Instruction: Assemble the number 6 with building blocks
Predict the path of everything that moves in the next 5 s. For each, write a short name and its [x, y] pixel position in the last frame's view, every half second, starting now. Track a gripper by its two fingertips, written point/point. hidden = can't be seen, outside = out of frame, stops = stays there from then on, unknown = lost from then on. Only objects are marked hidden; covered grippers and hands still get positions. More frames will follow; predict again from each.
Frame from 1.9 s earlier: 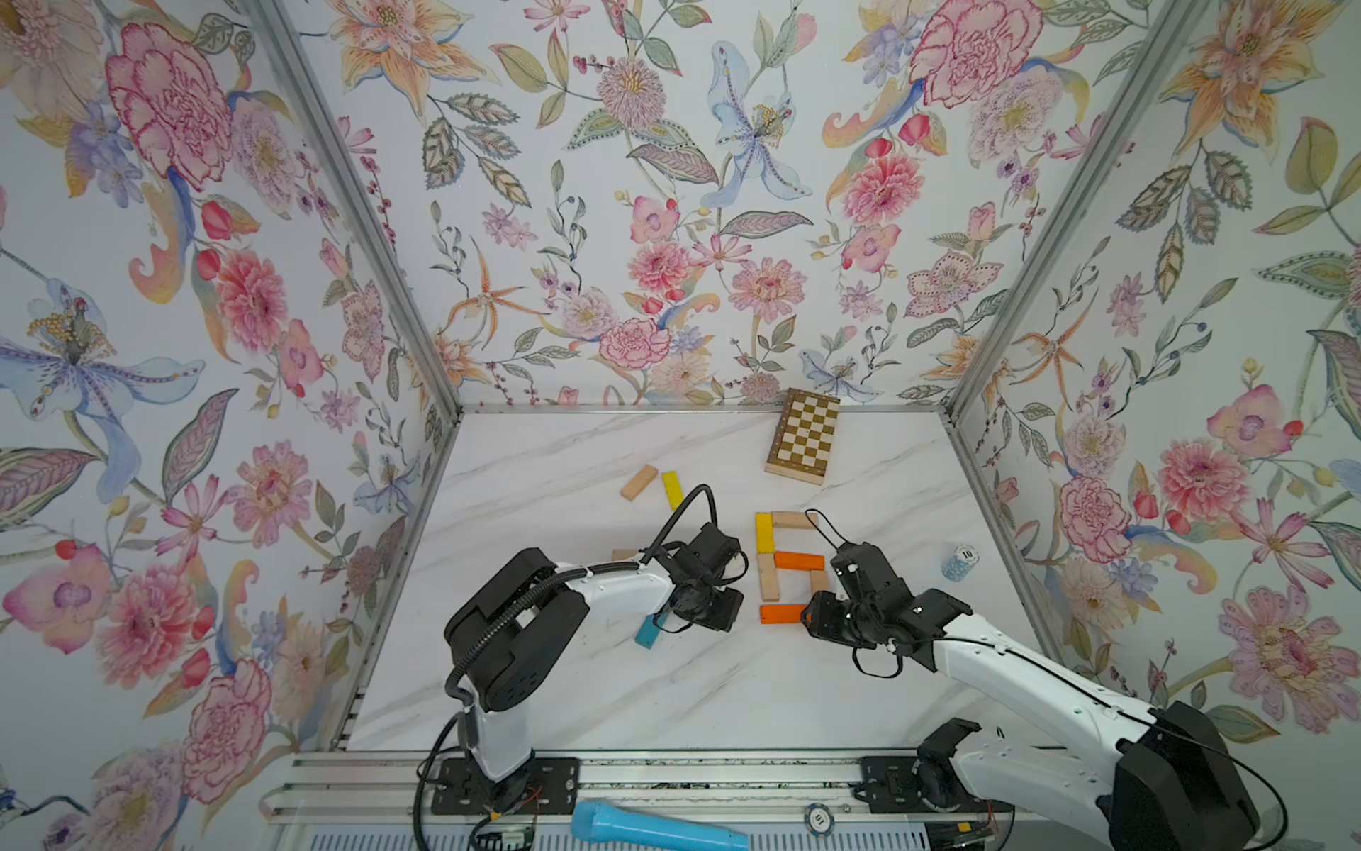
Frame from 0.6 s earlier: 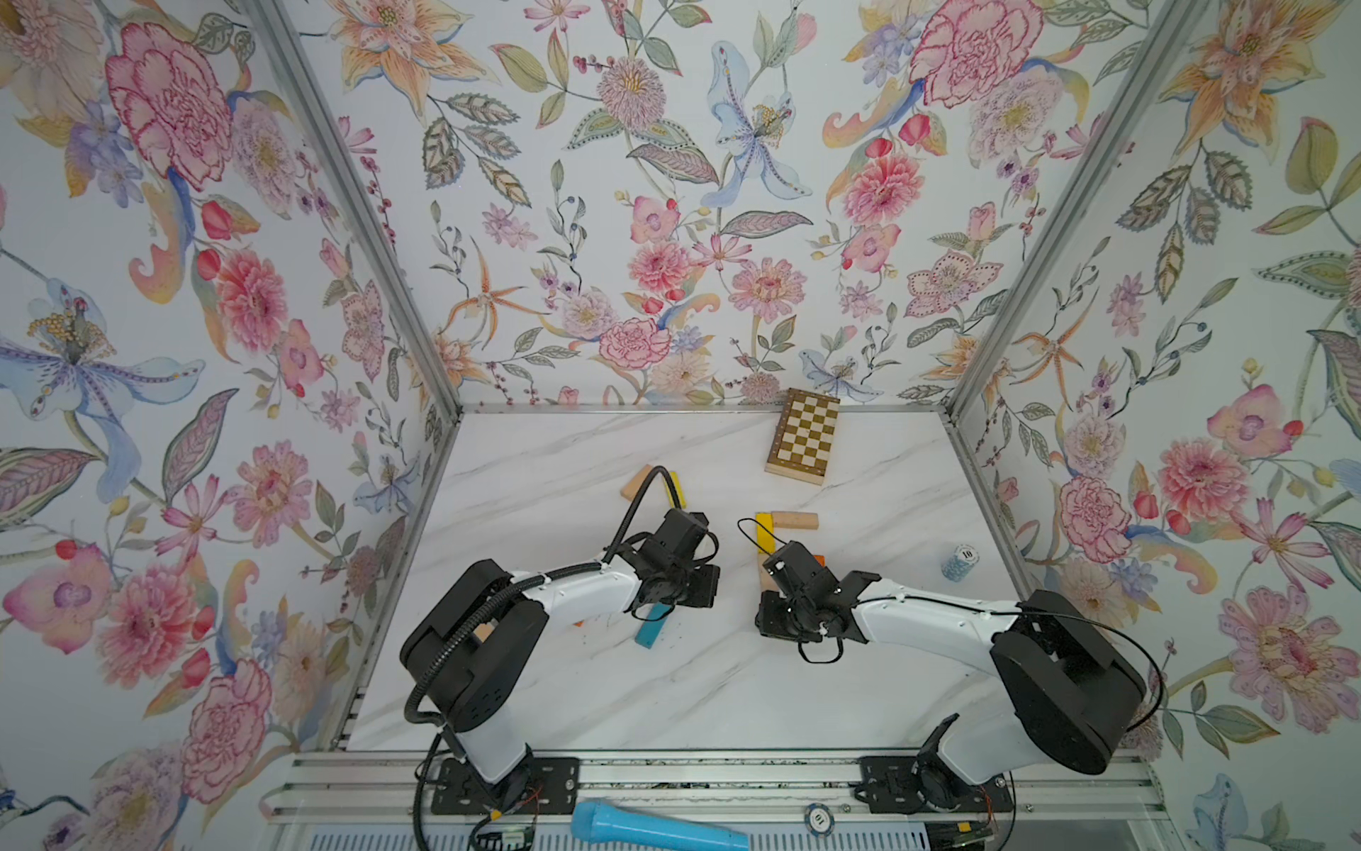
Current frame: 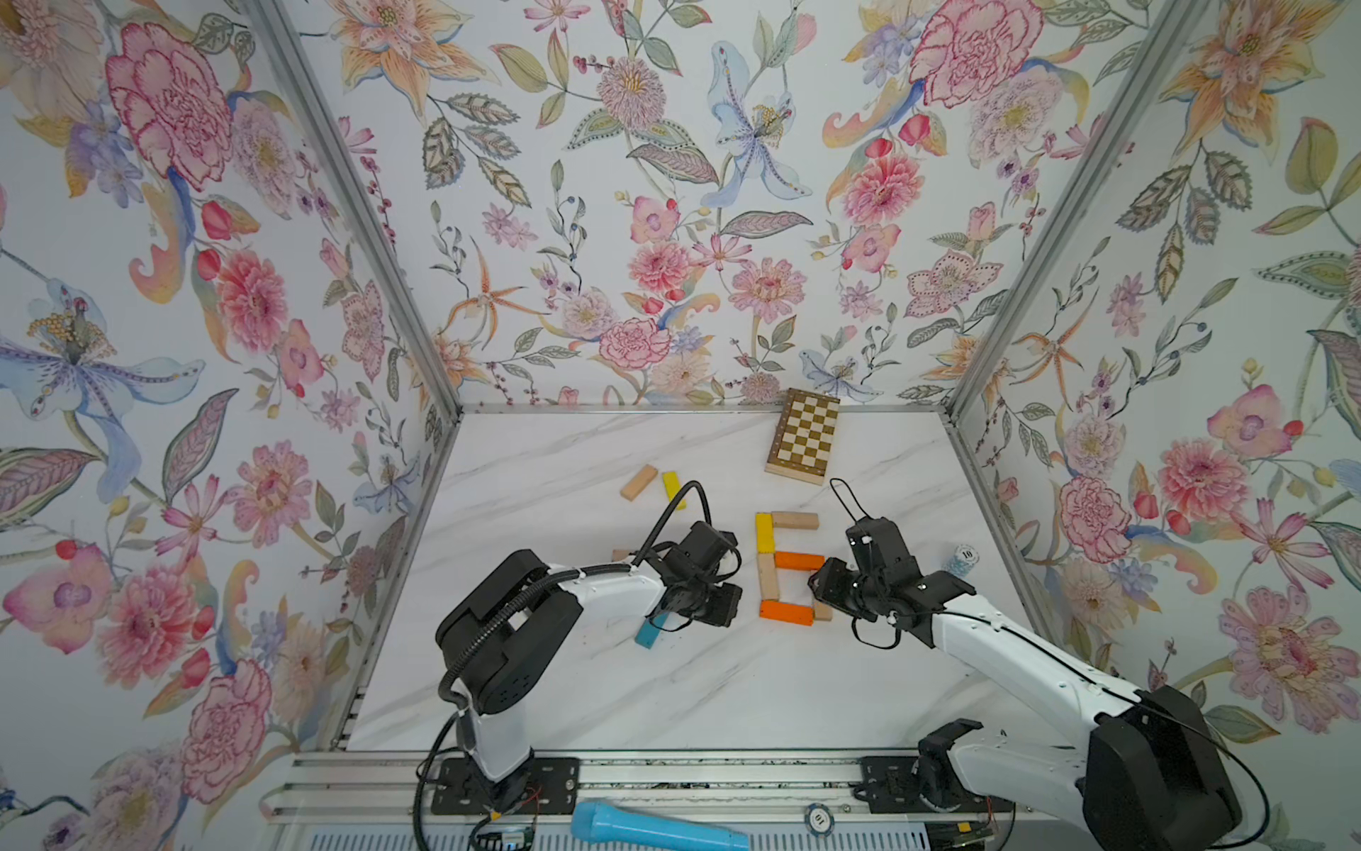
robot's right gripper: [810, 582]/[826, 590] [821, 608]/[836, 617] [809, 636]/[819, 641] [804, 639]/[810, 641] [804, 630]/[806, 631] [804, 628]/[806, 629] [801, 625]/[804, 625] [796, 625]/[798, 626] [777, 629]/[779, 630] stops

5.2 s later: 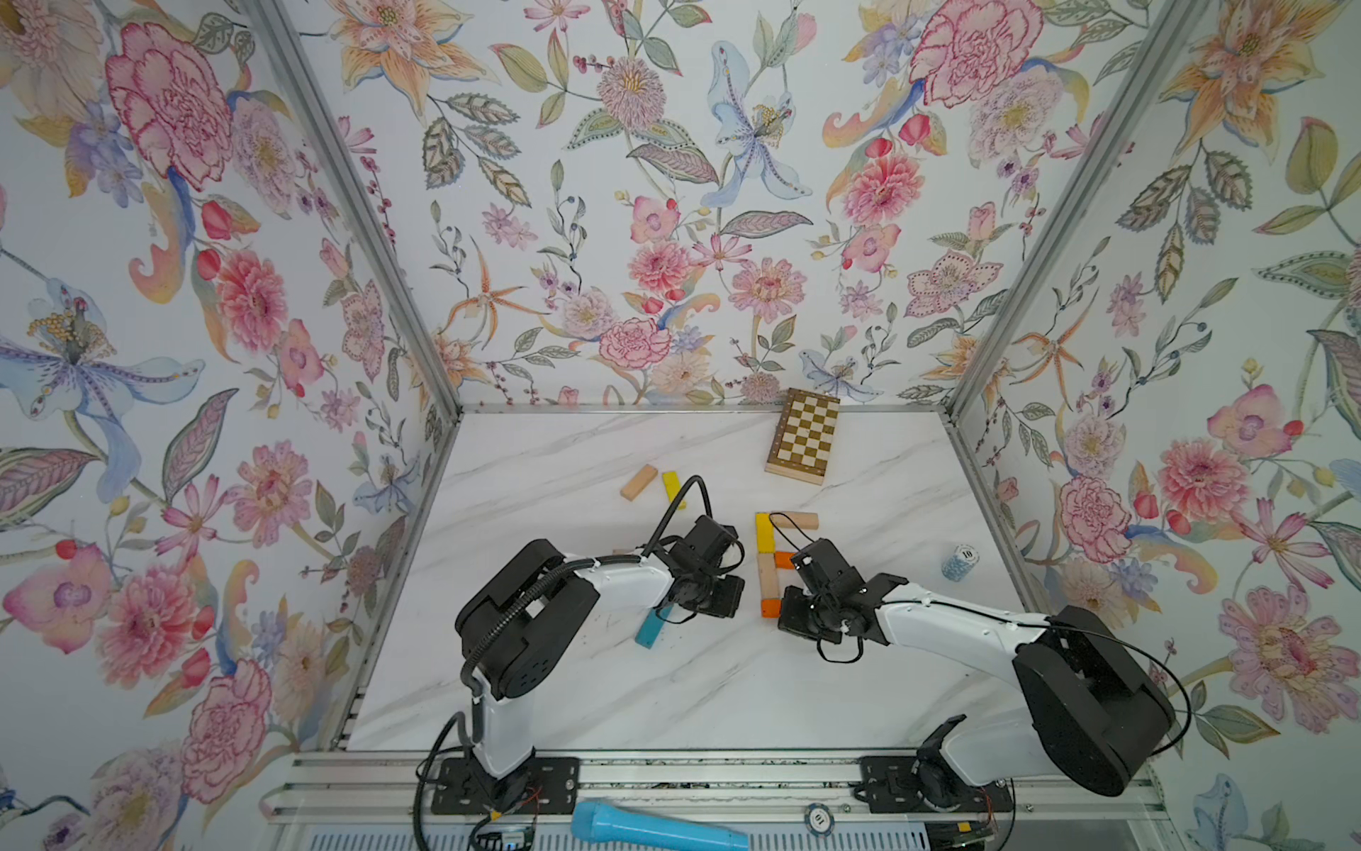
robot's left gripper: [735, 604]/[736, 604] [735, 604]/[736, 604] [736, 604]/[737, 604] [740, 601]/[741, 601] [740, 601]/[741, 602] [740, 601]/[741, 602] [735, 595]/[736, 595] [744, 550]/[745, 550] [744, 560]/[745, 560] stops
robot's right gripper: [783, 621]/[785, 621] [788, 613]/[790, 613] [843, 593]/[846, 595] [842, 607]/[846, 609] [837, 605]/[841, 608] [835, 605]/[839, 608] [843, 577]/[849, 580] [838, 563]/[844, 566] [832, 561]/[838, 564] [828, 553]/[834, 556] [822, 550]/[828, 553]

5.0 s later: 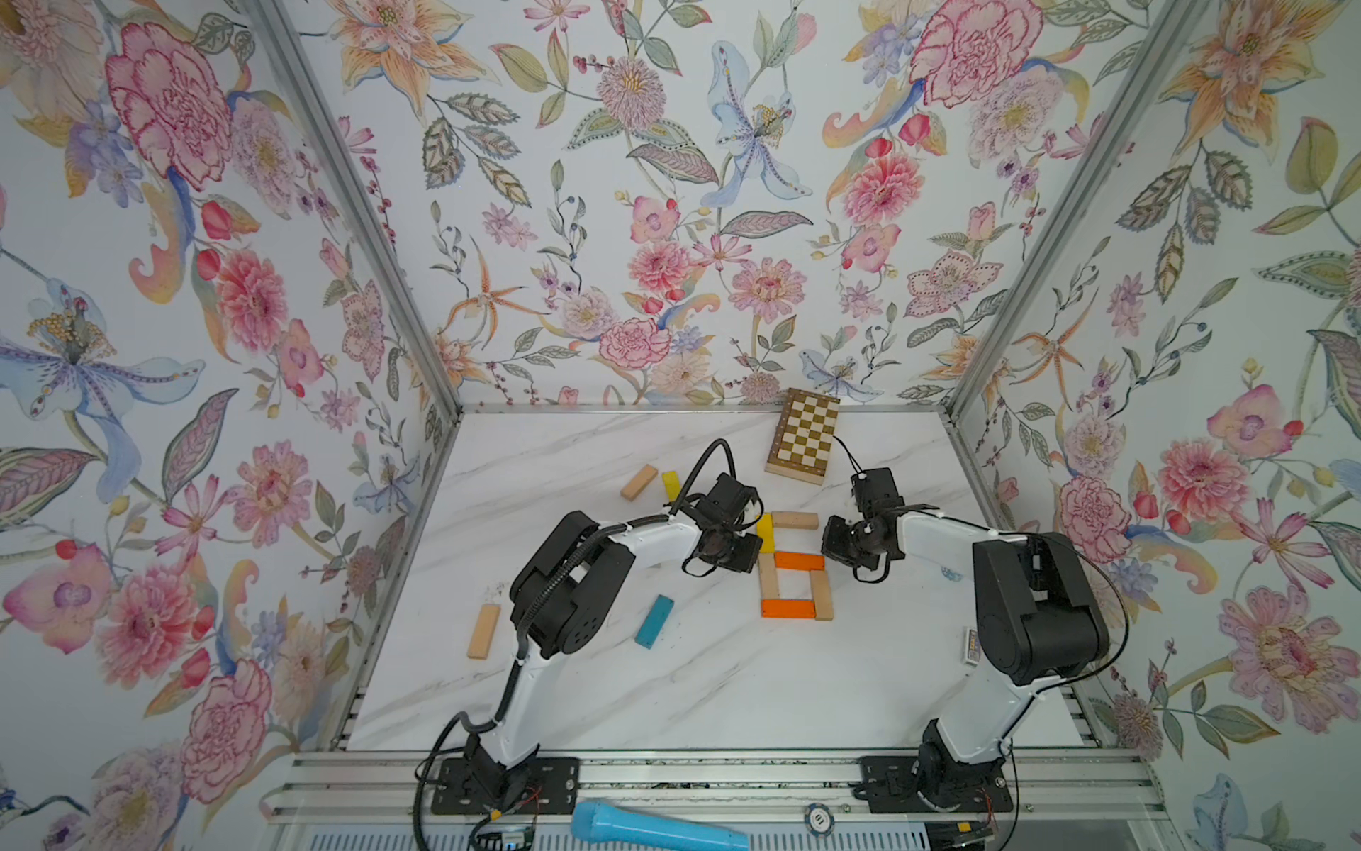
robot's left gripper: [751, 561]/[752, 561] [751, 561]/[752, 561] [751, 561]/[753, 561] [752, 561]/[753, 561] [755, 560]/[757, 560] [756, 560]/[757, 560] [739, 564]/[741, 564] [724, 573]/[725, 573] stops
robot's right gripper: [822, 550]/[828, 553] [817, 550]/[823, 553] [813, 550]/[819, 554] [813, 550]/[820, 554] [819, 548]/[827, 553] [819, 549]/[828, 554] [833, 548]/[842, 553] [807, 574]/[811, 576] [805, 594]/[807, 595] stops

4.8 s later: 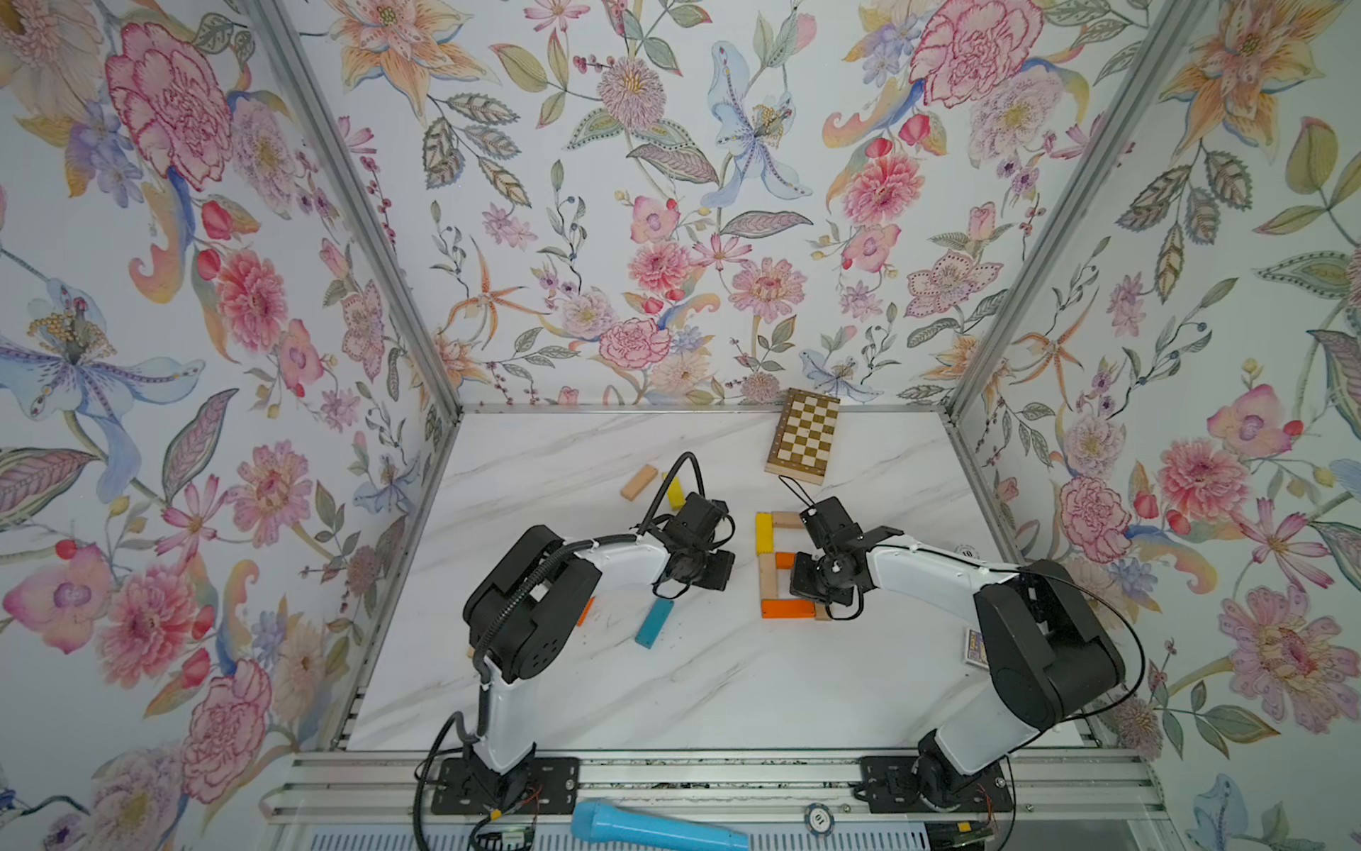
yellow block: [674, 489] [674, 489] [674, 489] [674, 489] hidden [674, 489] hidden [674, 489] [686, 521] [693, 543] [693, 545]
robot's left gripper: [723, 574]/[724, 574] [723, 574]/[724, 574] [724, 574]/[725, 575] [725, 571]/[726, 571] [646, 503]/[691, 502] [541, 524]/[593, 506] [527, 536]/[577, 514] [528, 535]/[577, 513] [530, 539]/[579, 517] [552, 539]/[601, 520] [550, 545]/[599, 526]
robot's right gripper: [799, 591]/[802, 592] [799, 591]/[802, 592] [796, 594]/[799, 595] [798, 586]/[806, 588] [785, 505]/[816, 511] [683, 488]/[714, 485] [669, 495]/[698, 487] [665, 497]/[688, 490] [685, 540]/[696, 532] [686, 561]/[704, 542] [697, 557]/[713, 541]

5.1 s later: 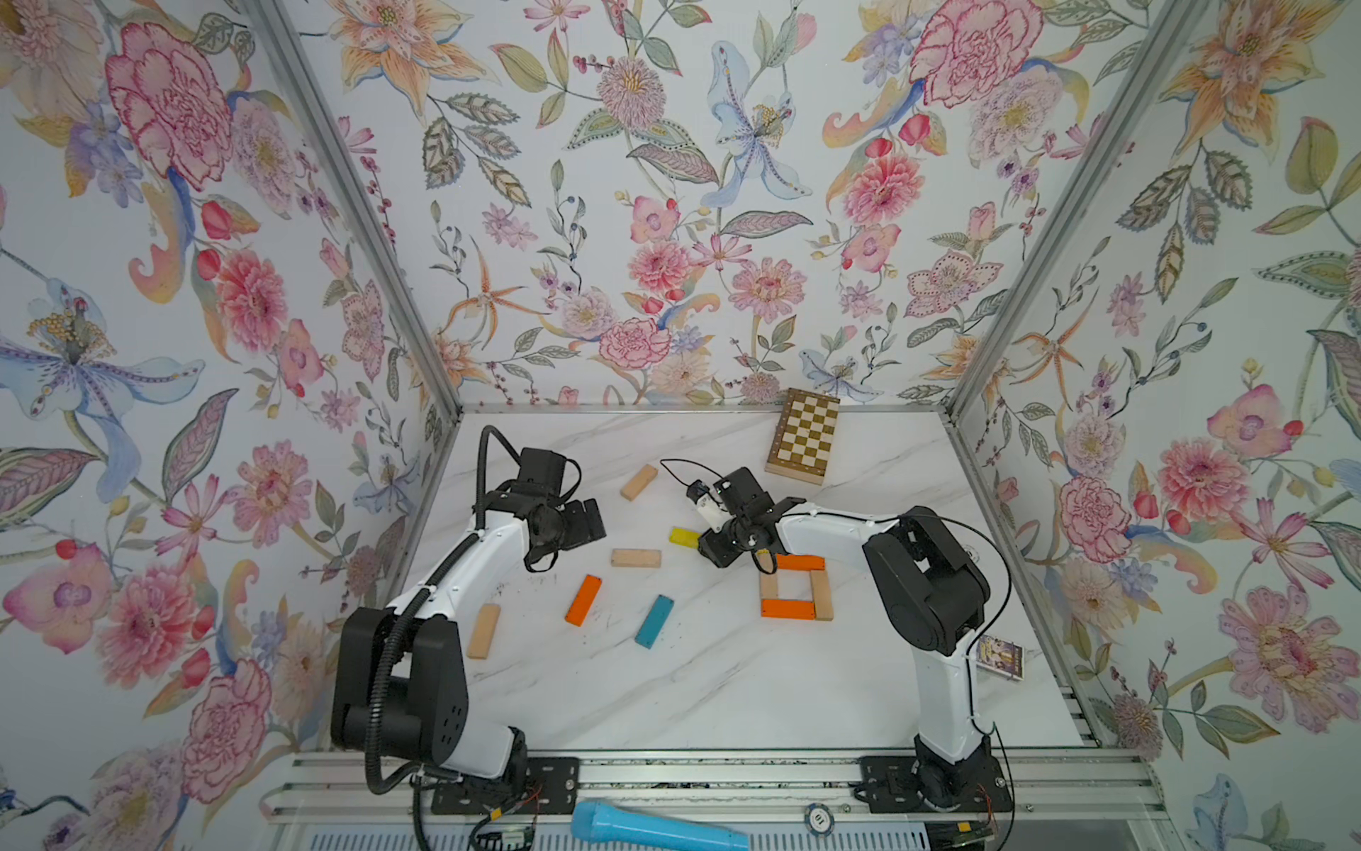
yellow block: [693, 540] [690, 531] [686, 521] stops
robot's left gripper: [550, 546]/[598, 527] [551, 544]/[599, 525] [565, 550]/[613, 537] [582, 576]/[630, 575] [590, 570]/[640, 572] [609, 538]/[656, 550] [630, 528]/[653, 562] [630, 525]/[642, 561] [633, 551]/[642, 573] [635, 540]/[646, 548] [633, 529]/[646, 533]
robot's right gripper: [699, 551]/[715, 537] [692, 532]/[704, 522] [690, 529]/[705, 516] [705, 528]/[716, 521] [700, 514]/[713, 506] [742, 494]/[764, 488] [777, 479]/[800, 476] [776, 490]/[798, 487] stops

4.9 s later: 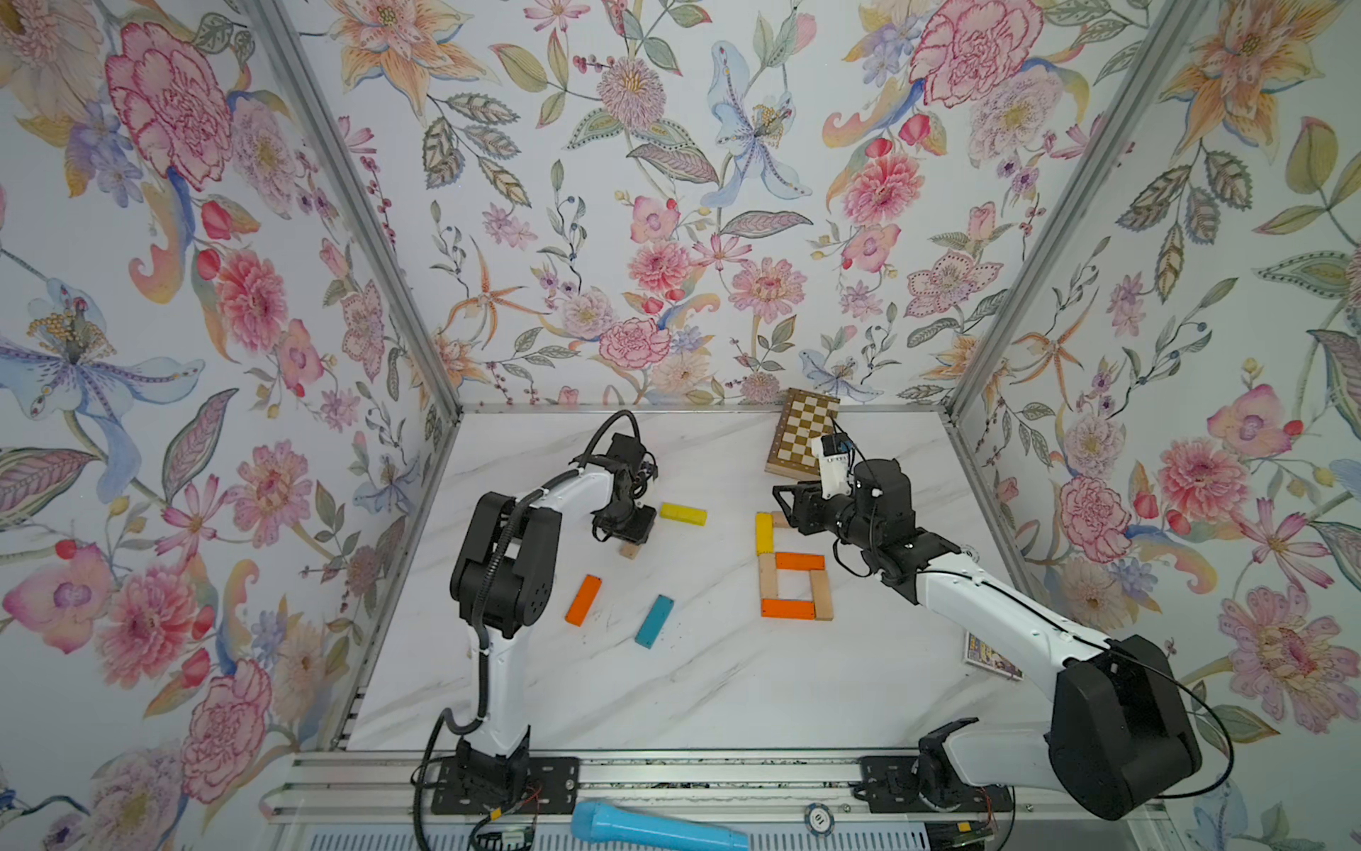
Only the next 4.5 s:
orange block: [583, 600] [583, 600] [583, 600] [583, 600] [583, 600] [583, 600] [589, 595] [605, 581] [620, 569] [627, 564]
robot's left gripper: [631, 534]/[644, 539] [636, 520]/[650, 524] [639, 518]/[652, 522] [642, 519]/[659, 524] [613, 503]/[645, 507] [562, 589]/[605, 591] [574, 602]/[598, 605] [595, 584]/[610, 588] [619, 563]/[633, 567] [621, 562]/[635, 567]
robot's right gripper: [774, 490]/[796, 486] [768, 494]/[790, 490] [767, 497]/[789, 493] [766, 498]/[789, 494] [764, 500]/[787, 495] [745, 515]/[768, 507] stops

